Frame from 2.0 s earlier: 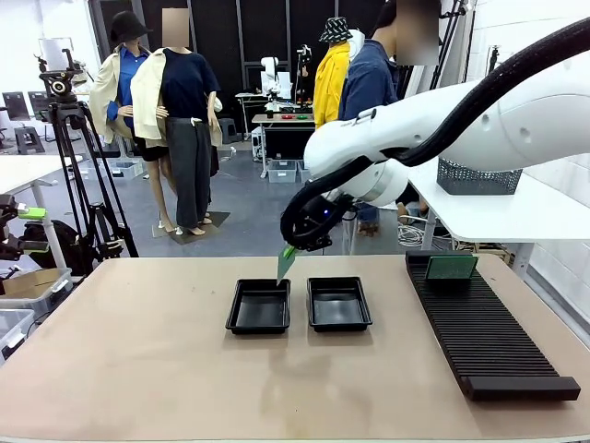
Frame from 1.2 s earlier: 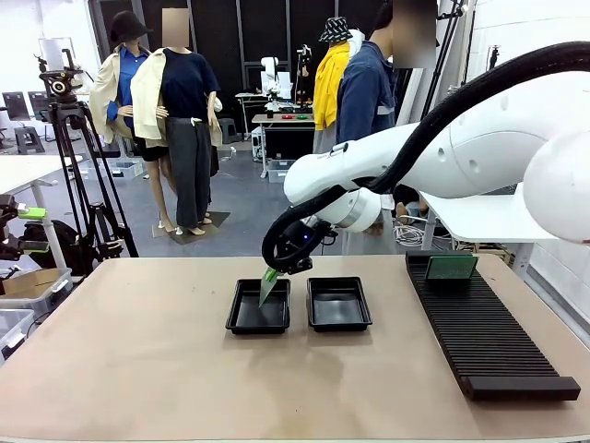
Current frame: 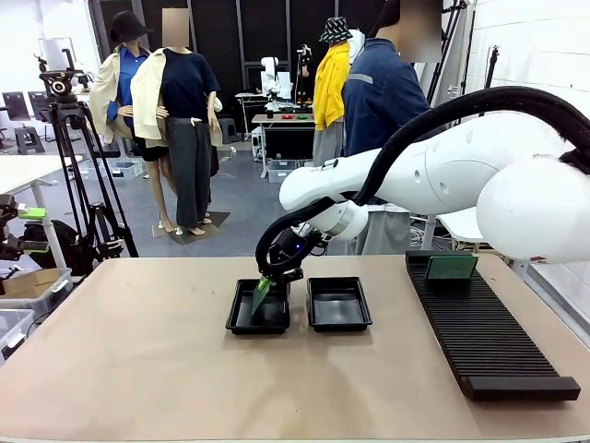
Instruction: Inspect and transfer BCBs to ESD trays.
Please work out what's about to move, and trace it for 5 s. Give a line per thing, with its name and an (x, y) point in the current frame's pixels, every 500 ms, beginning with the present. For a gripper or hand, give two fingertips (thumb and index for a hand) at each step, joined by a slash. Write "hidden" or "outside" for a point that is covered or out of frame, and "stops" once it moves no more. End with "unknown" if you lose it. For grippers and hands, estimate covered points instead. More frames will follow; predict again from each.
green circuit board: (260, 296) (260, 296) (260, 298) (260, 303) (262, 307) stops
robot's left gripper: (46, 217)/(48, 246) (46, 217)/(48, 246) (46, 217)/(48, 246) (46, 217)/(48, 246) (46, 217)/(48, 246) (46, 217)/(48, 246) (46, 217)/(48, 246) (46, 217)/(48, 246) (46, 217)/(48, 246) (46, 217)/(48, 246) (59, 218)/(60, 248)
robot's right gripper: (262, 288)/(261, 288) (262, 288)/(261, 288) (263, 288)/(261, 287) (264, 295)/(250, 287) (277, 291)/(245, 277) (283, 285)/(247, 273) (284, 284)/(248, 272) (284, 284)/(248, 273) (284, 284)/(248, 273) (288, 278)/(251, 267) (316, 257)/(279, 244)

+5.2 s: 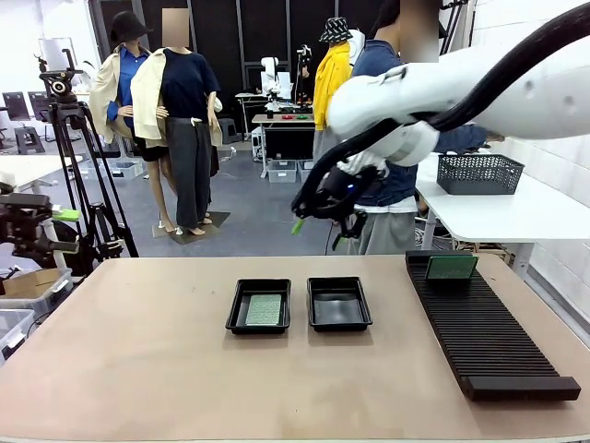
circuit board with yellow cross: hidden hidden hidden (494, 138) (491, 131) (487, 123) hidden hidden hidden hidden hidden
hand on the left: outside outside outside (490, 141)/(493, 150) (484, 138)/(491, 148) (478, 136)/(489, 144) (474, 136)/(482, 141) (466, 137)/(473, 143) (431, 167)/(432, 175) (372, 227)/(368, 232) (377, 228)/(372, 233)
hand on the right: outside outside outside (483, 133)/(490, 129) (483, 127)/(485, 128) (472, 121)/(471, 128) (463, 128)/(467, 134) (459, 132)/(464, 137) (423, 129)/(431, 136) outside outside
robot's left gripper: (80, 218)/(78, 247) (130, 215)/(118, 243) (182, 221)/(159, 246) (206, 237)/(176, 255) (227, 256)/(193, 269) (234, 274)/(198, 283) (244, 288)/(209, 295) (251, 292)/(217, 301) (253, 299)/(219, 307) (252, 301)/(227, 307) (245, 306)/(235, 309)
robot's right gripper: (334, 249)/(297, 232) (375, 240)/(344, 216) (421, 237)/(399, 207) (449, 245)/(432, 211) (469, 259)/(453, 223) (481, 275)/(468, 241) (484, 277)/(472, 244) stops

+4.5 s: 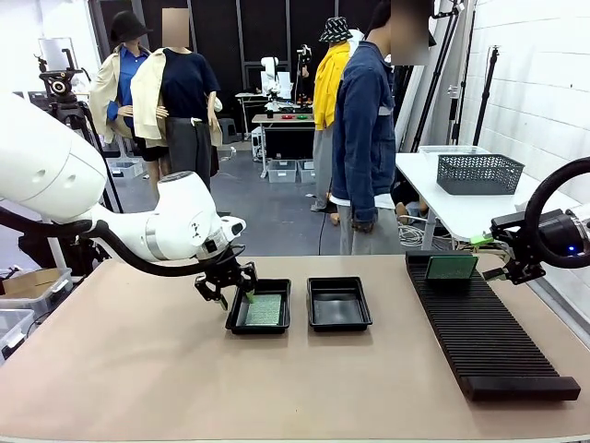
green circuit board: (264, 310) (264, 311) (265, 311) (265, 311) (257, 312) (237, 314) (217, 317) (188, 318) (160, 317) (132, 316) (108, 316)
black plastic tray: (260, 306) (260, 307) (261, 308) (261, 308) (252, 309) (230, 310) (208, 312) (179, 313) (150, 313) (122, 311) (98, 311)
hand on the left: (372, 227)/(368, 232) (377, 228)/(372, 233) (383, 229)/(378, 234) (394, 232)/(388, 237) (401, 234)/(395, 238) (403, 235)/(397, 239) stops
robot's left gripper: (252, 301)/(227, 307) (245, 306)/(235, 309) (239, 310)/(238, 310) (239, 310)/(238, 310) (238, 309)/(237, 310) (219, 305)/(218, 305) (188, 309)/(187, 309) (161, 312)/(160, 313) (127, 312)/(126, 312) (96, 308)/(95, 308) (74, 309)/(73, 309)

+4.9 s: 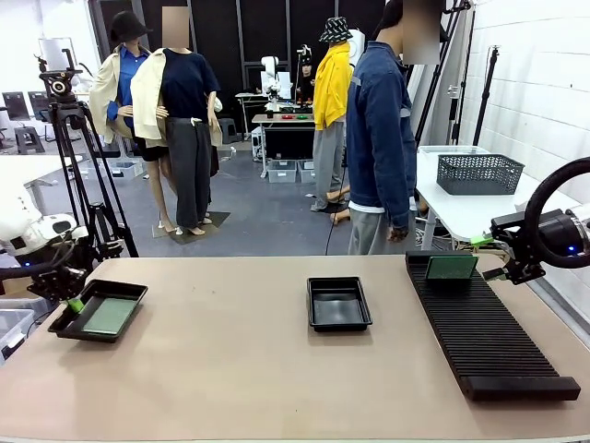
green circuit board: (110, 316) (103, 318) (96, 320) stops
black plastic tray: (100, 311) (93, 313) (86, 315) stops
robot's left gripper: (78, 309)/(77, 309) (62, 310)/(61, 310) (66, 309)/(59, 310) (73, 294)/(49, 298) (77, 273)/(42, 280) (78, 274)/(43, 281) (78, 274)/(43, 281) (78, 274)/(43, 281) (79, 274)/(44, 281) (77, 248)/(49, 267) (46, 228)/(28, 258)

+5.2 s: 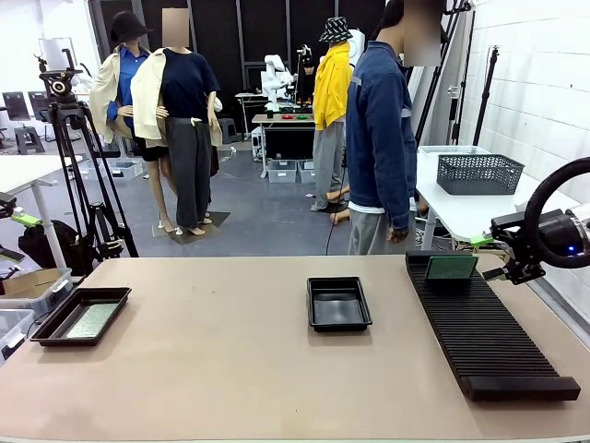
robot's left gripper: (37, 226)/(24, 259) (24, 232)/(20, 267) stops
robot's right gripper: (484, 277)/(472, 245) (484, 277)/(472, 245) (484, 277)/(472, 245) (484, 277)/(472, 245) (481, 271)/(467, 241) (473, 260)/(452, 244) (467, 246)/(453, 244) (460, 237)/(457, 244) (463, 237)/(470, 251) (455, 241)/(466, 258) (452, 248)/(463, 267)

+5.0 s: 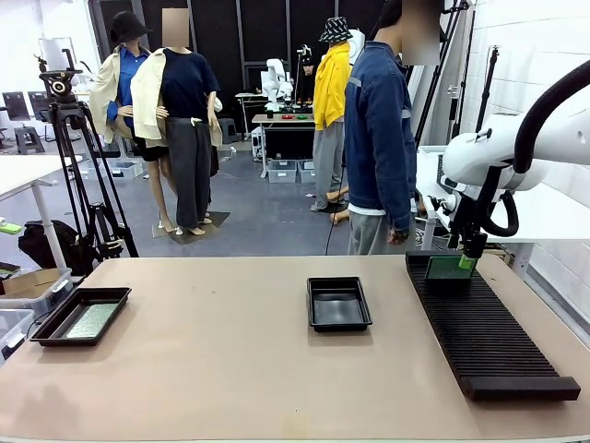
green circuit board: (452, 268) (452, 268) (452, 268) (451, 267) (451, 266) (450, 261) (445, 243) (444, 234) (442, 232) (434, 240) (419, 244)
robot's right gripper: (452, 248)/(463, 267) (453, 255)/(464, 273) (451, 256)/(459, 271) (449, 260)/(452, 265) (454, 262)/(454, 263) (452, 259)/(453, 259) (447, 238)/(447, 239) (446, 229)/(446, 230) (444, 227)/(444, 227) (436, 238)/(436, 238) (422, 239)/(421, 239)

